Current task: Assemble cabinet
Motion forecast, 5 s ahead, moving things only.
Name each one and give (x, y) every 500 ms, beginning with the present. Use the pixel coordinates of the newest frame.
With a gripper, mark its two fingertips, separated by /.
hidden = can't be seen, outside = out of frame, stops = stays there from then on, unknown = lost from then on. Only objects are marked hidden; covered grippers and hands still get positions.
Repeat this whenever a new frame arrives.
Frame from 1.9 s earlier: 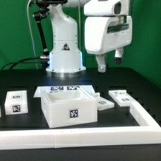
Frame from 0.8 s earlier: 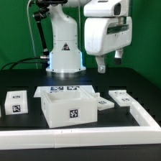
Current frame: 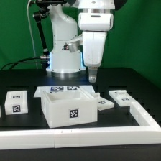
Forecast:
white cabinet body: (69, 107) (69, 107) (69, 107) (69, 107) (69, 107) (69, 107) (69, 107) (69, 108) (71, 111) (83, 115) (103, 117)
gripper: (93, 80)/(94, 73) (89, 82)/(85, 75) (83, 85)/(76, 78) (79, 89)/(69, 81) (74, 92)/(65, 83) (73, 100)/(66, 90) (71, 97)/(68, 94) (70, 96)/(69, 95) (71, 98)/(70, 98) (88, 102)/(88, 102) (108, 104)/(107, 103)

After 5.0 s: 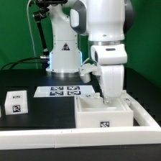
white cabinet body: (103, 117) (113, 118) (115, 118) stops
gripper: (108, 104)/(107, 103) (116, 104)/(116, 104) (118, 104)/(118, 103) (119, 105)/(117, 102) (117, 99)/(111, 90) (121, 86)/(115, 78) (122, 87)/(115, 79) (127, 91)/(118, 83) (127, 96)/(118, 88) (124, 97)/(118, 90) (121, 95)/(121, 94)

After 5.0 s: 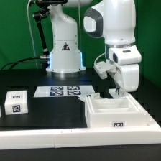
white cabinet door: (121, 97) (119, 94) (113, 88) (113, 90) (113, 91) (113, 91) (113, 90) (113, 89) (114, 90) (115, 90) (117, 93)
gripper: (121, 95)/(121, 94) (120, 93)/(120, 92) (112, 85)/(111, 84) (110, 85)/(109, 84) (112, 88)/(111, 87) (111, 87)/(111, 86) (111, 87)/(111, 86) (113, 86)/(112, 85) (114, 85)/(113, 84) (112, 86)/(112, 85) (117, 91)/(117, 90)

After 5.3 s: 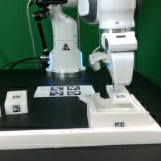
white cabinet door: (119, 95) (121, 98) (123, 103) (125, 105) stops
gripper: (117, 91)/(117, 90) (119, 95)/(119, 94) (122, 101)/(122, 100) (123, 102)/(122, 101) (123, 103)/(121, 99) (126, 88)/(117, 80) (128, 83)/(117, 73) (128, 85)/(115, 76) (123, 88)/(105, 80) (119, 90)/(100, 81) (113, 92)/(94, 82)

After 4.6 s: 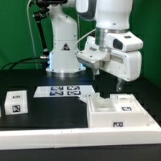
white cabinet door: (96, 101) (96, 101) (96, 101) (96, 101) (96, 101) (96, 101) (96, 101) (96, 101) (95, 101) (94, 101) (93, 96)
gripper: (117, 90)/(98, 81) (113, 92)/(94, 82) (109, 95)/(90, 85) (108, 96)/(89, 85) (106, 96)/(88, 85) (106, 97)/(87, 86) (105, 98)/(87, 89) (106, 99)/(87, 90) (101, 99)/(90, 94) (97, 97)/(95, 97) (97, 95)/(95, 95)

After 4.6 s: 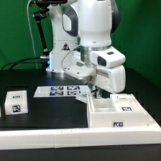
white cabinet door: (94, 101) (92, 95) (91, 90) (91, 86) (95, 86) (95, 87) (94, 87) (95, 88) (95, 89) (95, 90) (92, 91)
gripper: (97, 97)/(95, 97) (96, 93)/(95, 92) (94, 83)/(93, 83) (94, 83)/(94, 82) (100, 83)/(100, 82) (101, 83)/(100, 83) (97, 84)/(97, 84) (100, 85)/(99, 84) (100, 86)/(99, 85) (100, 87)/(99, 86) (94, 88)/(94, 88)

